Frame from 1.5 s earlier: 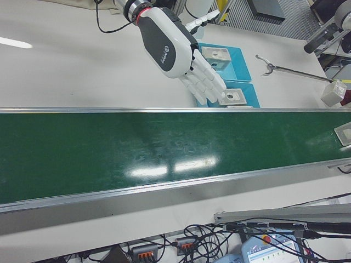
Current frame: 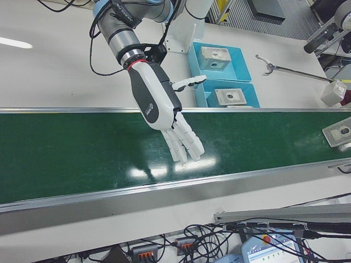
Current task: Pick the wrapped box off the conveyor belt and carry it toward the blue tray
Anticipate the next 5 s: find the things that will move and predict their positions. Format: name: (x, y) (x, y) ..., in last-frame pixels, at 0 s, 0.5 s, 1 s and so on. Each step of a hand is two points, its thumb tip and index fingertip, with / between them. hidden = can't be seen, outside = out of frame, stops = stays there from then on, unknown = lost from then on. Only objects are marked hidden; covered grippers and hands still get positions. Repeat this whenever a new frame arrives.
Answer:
wrapped white box: (342, 131) (339, 131) (337, 130) (334, 130) (331, 130) (327, 131) (323, 131) (318, 131) (312, 132) (307, 132) (301, 132)
five-fingered robot hand: (206, 77)/(203, 152) (208, 76)/(202, 151) (209, 75)/(202, 151) (211, 76)/(205, 151) (213, 77)/(208, 151) (213, 78)/(209, 151) (213, 79)/(209, 152) (217, 85)/(213, 156) (221, 90)/(218, 160) stops

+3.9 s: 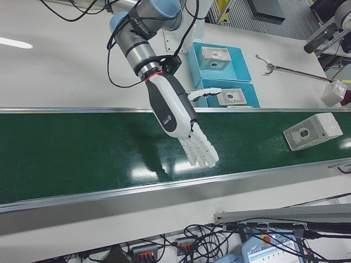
wrapped white box: (313, 131) (308, 132) (302, 132) (297, 132) (293, 133) (285, 133) (278, 133) (272, 133) (267, 133) (263, 134) (254, 134)
five-fingered robot hand: (221, 90)/(218, 160) (221, 91)/(217, 160) (221, 91)/(217, 160) (220, 92)/(217, 159) (220, 93)/(217, 159) (218, 95)/(214, 162) (216, 98)/(211, 165) (214, 100)/(208, 168) (214, 102)/(207, 170) (213, 104)/(206, 171) (214, 105)/(207, 171)

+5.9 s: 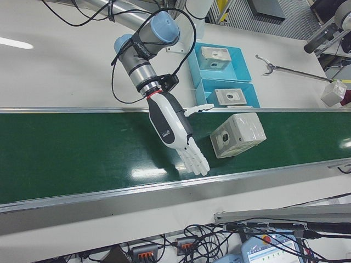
wrapped white box: (238, 135) (230, 135) (222, 135) (217, 134) (213, 131) (217, 122) (229, 105) (241, 81) (254, 57) (259, 43) (258, 36)
five-fingered robot hand: (214, 106)/(209, 170) (214, 106)/(209, 169) (214, 106)/(210, 169) (215, 106)/(212, 164) (216, 105)/(216, 157) (222, 98)/(222, 145) (234, 83)/(232, 125) (244, 59)/(245, 98) (254, 35)/(259, 71) (256, 21)/(265, 55) (254, 15)/(265, 47)

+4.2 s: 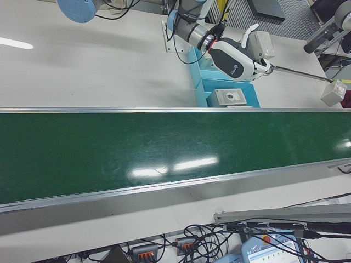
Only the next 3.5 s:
wrapped white box: (259, 47) (259, 40) (258, 33) (245, 46) (229, 64) (220, 72) stops
five-fingered robot hand: (258, 25)/(265, 59) (255, 18)/(265, 51) (253, 12)/(265, 43) (254, 12)/(269, 44) (257, 14)/(275, 46) (251, 27)/(269, 61) (237, 53)/(252, 88) (228, 70)/(241, 106)

